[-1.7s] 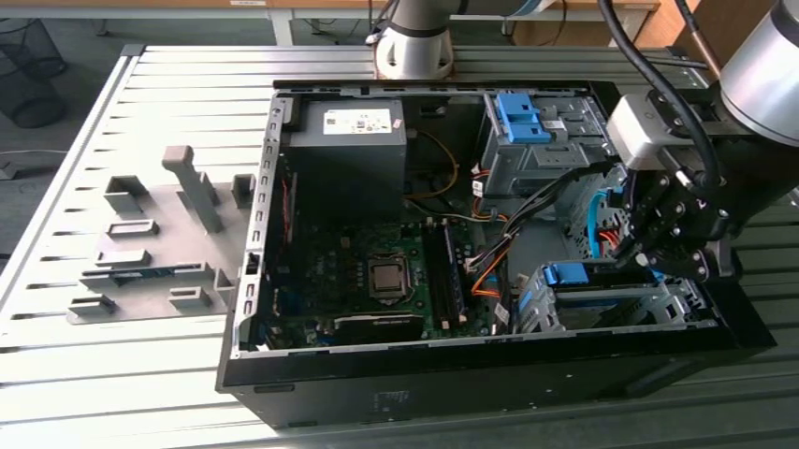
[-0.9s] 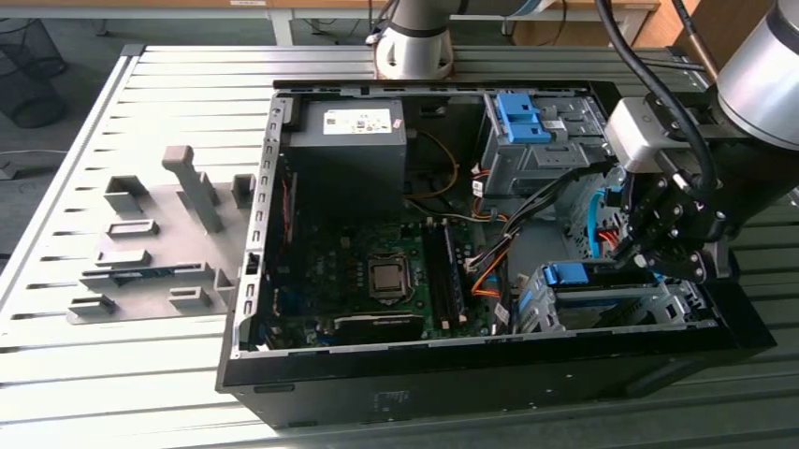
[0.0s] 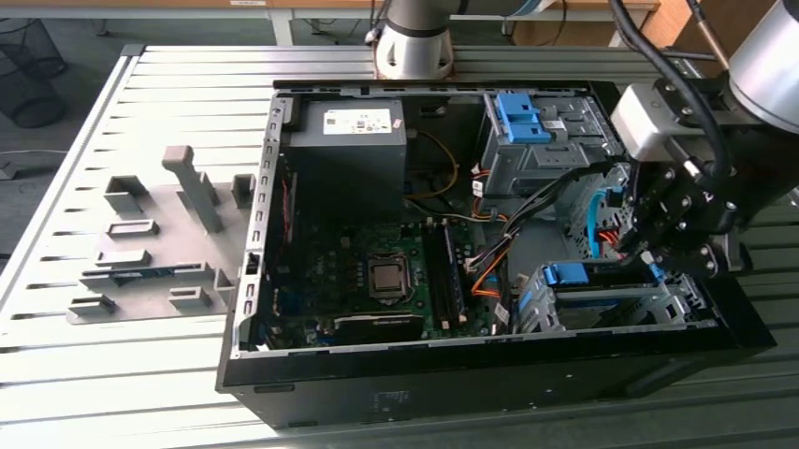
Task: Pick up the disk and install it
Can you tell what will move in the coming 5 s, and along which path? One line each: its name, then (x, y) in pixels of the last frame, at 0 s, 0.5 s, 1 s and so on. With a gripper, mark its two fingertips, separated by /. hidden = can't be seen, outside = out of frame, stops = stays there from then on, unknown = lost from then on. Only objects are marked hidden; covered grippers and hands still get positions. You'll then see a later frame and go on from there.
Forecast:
gripper: (631, 248)/(637, 260) (635, 245)/(639, 256) (637, 250)/(637, 250) (637, 250)/(637, 250) (637, 250)/(637, 250) (636, 250)/(637, 250) (620, 251)/(620, 252) (615, 252)/(616, 252) (623, 242)/(623, 243) (622, 236)/(623, 237) (620, 232)/(620, 233)

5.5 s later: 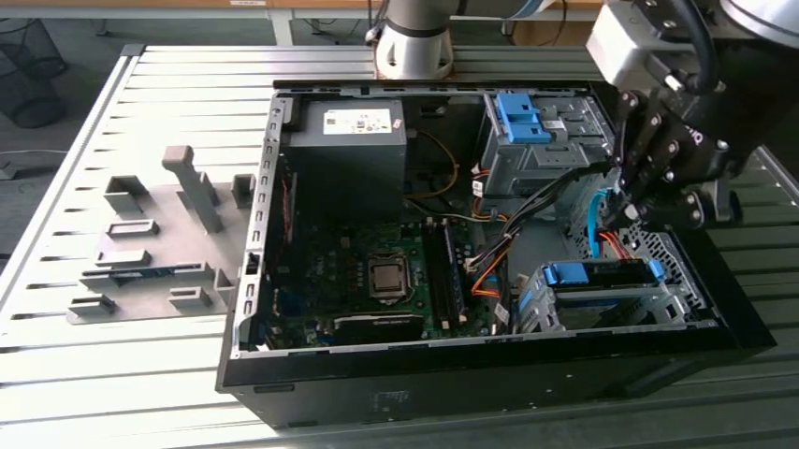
gripper: (620, 218)/(620, 219) (615, 205)/(615, 205) (615, 195)/(615, 195) (613, 189)/(613, 190) (611, 185)/(611, 186) (611, 182)/(614, 189) (612, 184)/(616, 192) (608, 179)/(615, 191) (607, 180)/(613, 192) (608, 187)/(614, 198) (610, 194)/(617, 205)

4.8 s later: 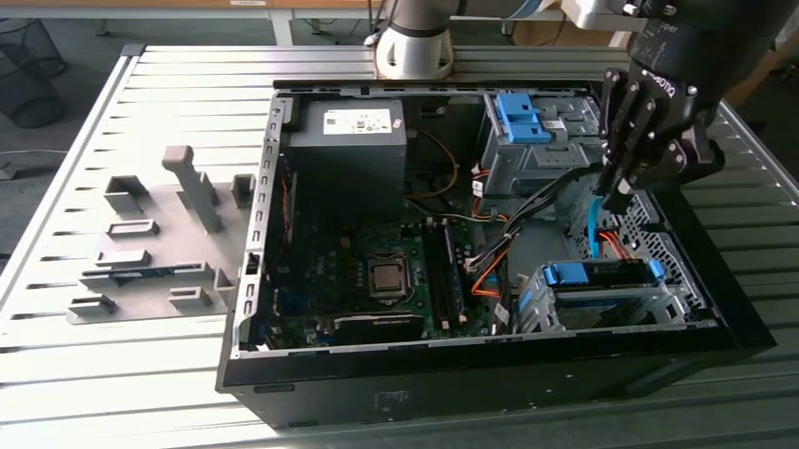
gripper: (610, 191)/(617, 203) (609, 197)/(616, 209) (610, 205)/(613, 210) (609, 205)/(611, 209) (606, 203)/(608, 208) (600, 207)/(602, 212) (596, 209)/(598, 214) (595, 208)/(597, 213) (598, 219)/(600, 224) (601, 228)/(603, 233) (601, 226)/(604, 232)

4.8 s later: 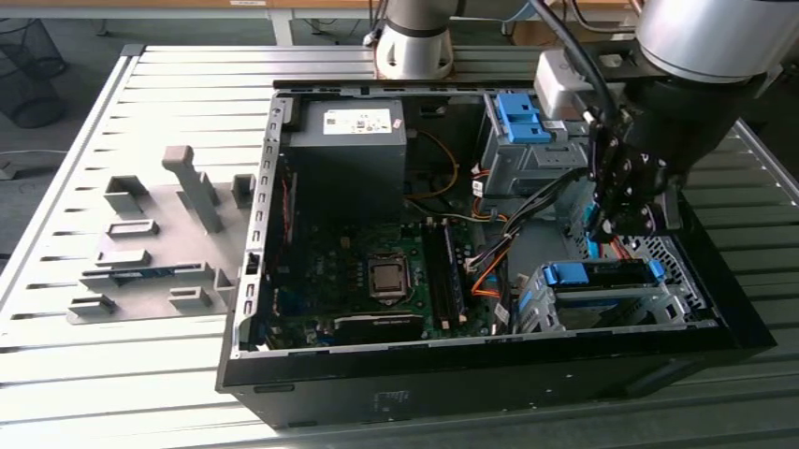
gripper: (602, 228)/(604, 233) (600, 226)/(603, 231) (603, 236)/(606, 242) (604, 242)/(606, 248) (606, 248)/(608, 254) (607, 250)/(609, 255) (606, 251)/(608, 257) stops

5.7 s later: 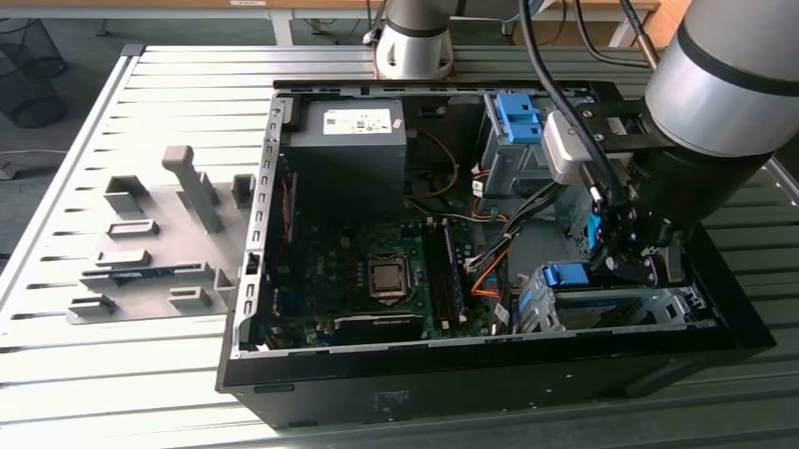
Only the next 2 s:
gripper: (605, 259)/(608, 264) (605, 258)/(608, 265) (609, 249)/(614, 262) (613, 245)/(618, 256) (616, 250)/(616, 250)

